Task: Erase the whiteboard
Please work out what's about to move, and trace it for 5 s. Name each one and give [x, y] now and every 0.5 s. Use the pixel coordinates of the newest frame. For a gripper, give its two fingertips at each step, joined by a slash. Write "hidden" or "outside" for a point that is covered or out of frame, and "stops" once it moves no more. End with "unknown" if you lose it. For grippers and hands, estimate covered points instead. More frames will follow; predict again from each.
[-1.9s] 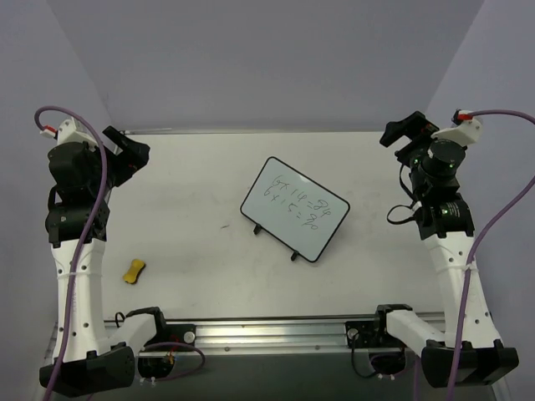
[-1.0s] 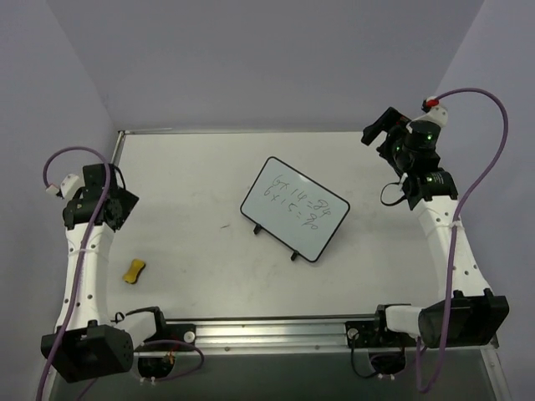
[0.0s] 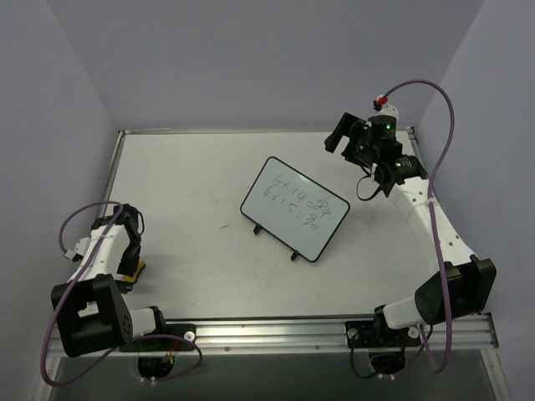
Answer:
yellow eraser: [135, 271] [133, 270] [130, 262] [140, 245] stops
robot's left gripper: [124, 293]/[129, 268] [128, 291]/[132, 267] [123, 279]/[129, 258] [133, 251]/[144, 236] [164, 216]/[179, 206] [150, 243]/[157, 222] [154, 251]/[152, 231] [147, 247]/[144, 226] [134, 255]/[128, 236] [137, 254]/[131, 237] [137, 252]/[132, 237]
robot's right gripper: [327, 141]/[355, 153] [328, 141]/[357, 152] [333, 137]/[363, 149] [337, 140]/[367, 152] [345, 145]/[375, 158] [340, 142]/[368, 154] [325, 151]/[352, 162] [323, 151]/[351, 162] [326, 141]/[355, 153] stops

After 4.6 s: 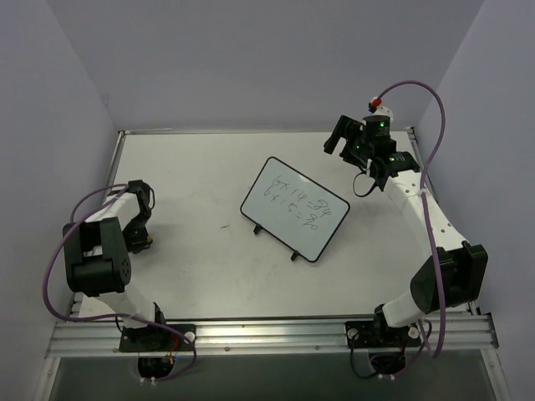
yellow eraser: [140, 241] [140, 241] [140, 240] [141, 236] [141, 233] [142, 231] [143, 230] [144, 229] [145, 227] [148, 223] [167, 188]
robot's left gripper: [137, 253]/[131, 237] [137, 252]/[132, 237] [137, 249]/[133, 236] [137, 245]/[134, 234] [137, 243]/[136, 232] [138, 241]/[138, 229] [139, 241]/[139, 227] [139, 238]/[140, 224] [140, 236]/[141, 228] [142, 229]/[146, 221] [163, 186]/[170, 179]

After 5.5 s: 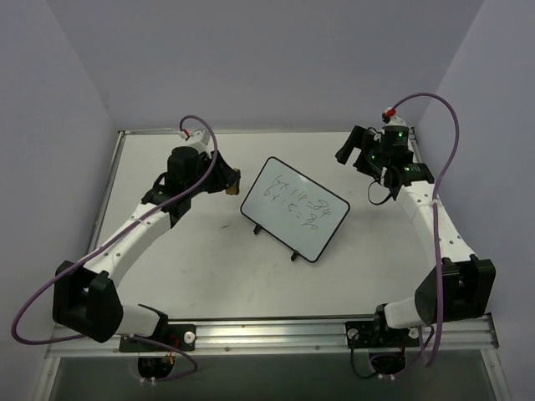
yellow eraser: [233, 181] [274, 197] [292, 206] [299, 206] [303, 206] [302, 206] [298, 207] [284, 205] [284, 203] [283, 202] [283, 197]
robot's left gripper: [230, 176]/[239, 175] [273, 192]/[281, 193] [289, 197]/[298, 200] [296, 195]/[305, 200] [300, 195]/[309, 199] [301, 195]/[309, 200] [296, 197]/[305, 201] [281, 197]/[290, 200] [280, 196]/[289, 199] [280, 195]/[288, 198] [279, 191]/[287, 194]
robot's right gripper: [337, 154]/[364, 165] [335, 172]/[361, 182] [335, 181]/[362, 191] [335, 188]/[359, 198] [331, 173]/[354, 181] [321, 172]/[337, 176] [314, 173]/[324, 174] [305, 175]/[313, 175] [304, 177]/[308, 177] [304, 179]/[308, 179] [303, 189]/[305, 188]

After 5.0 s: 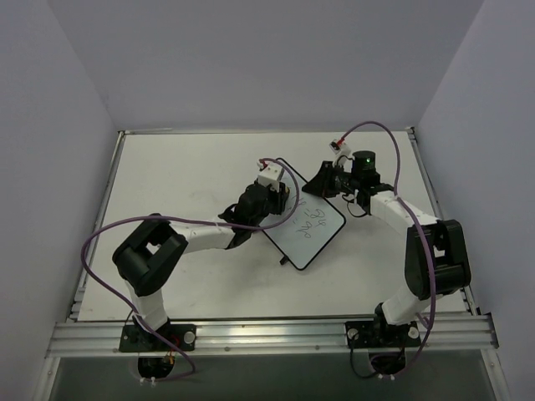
yellow eraser: [283, 197] [282, 200] [286, 203] [289, 204] [293, 202] [295, 201] [297, 200] [304, 204] [317, 215] [316, 217] [298, 206]
robot's left gripper: [279, 190]/[287, 193] [280, 192]/[288, 195] [286, 196]/[294, 199] [289, 197]/[297, 201] [294, 195]/[302, 199] [295, 196]/[303, 200] [296, 196]/[303, 200] [300, 195]/[307, 199] [326, 219]/[332, 226] [315, 211]/[323, 216] [290, 193]/[298, 197]

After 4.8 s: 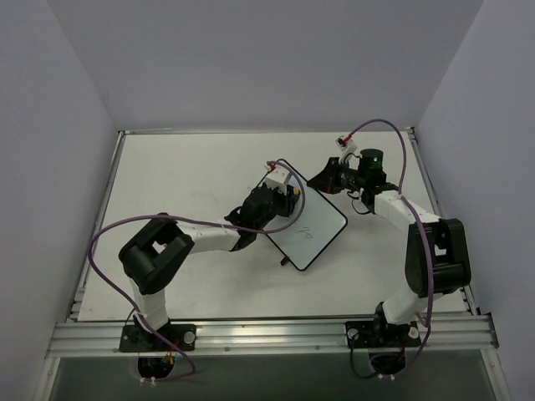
yellow eraser: [293, 198] [304, 214] [300, 224] [293, 219] [311, 232] [316, 237] [294, 217] [267, 200] [283, 201] [291, 198] [273, 191]
robot's left gripper: [290, 193]/[298, 196] [305, 207]/[313, 212] [296, 216]/[304, 220] [290, 214]/[298, 217] [312, 229]/[321, 233] [315, 231]/[323, 236] [291, 212]/[299, 215] [256, 195]/[265, 195] [266, 191]/[275, 192] [296, 198]/[305, 201] [261, 182]/[269, 183]

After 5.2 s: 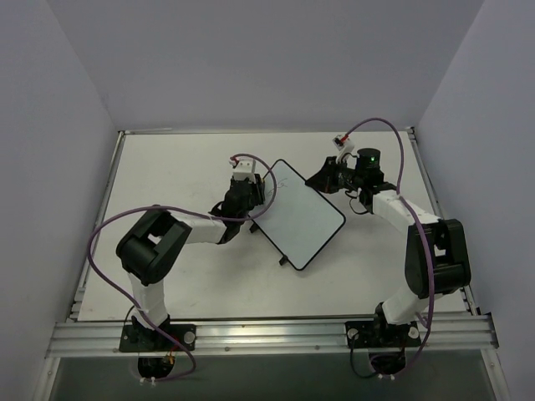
yellow eraser: [260, 187] [278, 197] [282, 193] [262, 186] [275, 185] [270, 174] [284, 182] [288, 191] [260, 189] [280, 198] [276, 195]
robot's left gripper: [255, 185]/[264, 185] [276, 193]/[284, 195] [278, 189]/[286, 191] [257, 183]/[265, 184] [275, 183]/[283, 186] [269, 172]/[276, 175] [284, 180]/[291, 183] [285, 184]/[292, 188] [254, 184]/[262, 186] [284, 196]/[292, 199] [277, 191]/[285, 194]

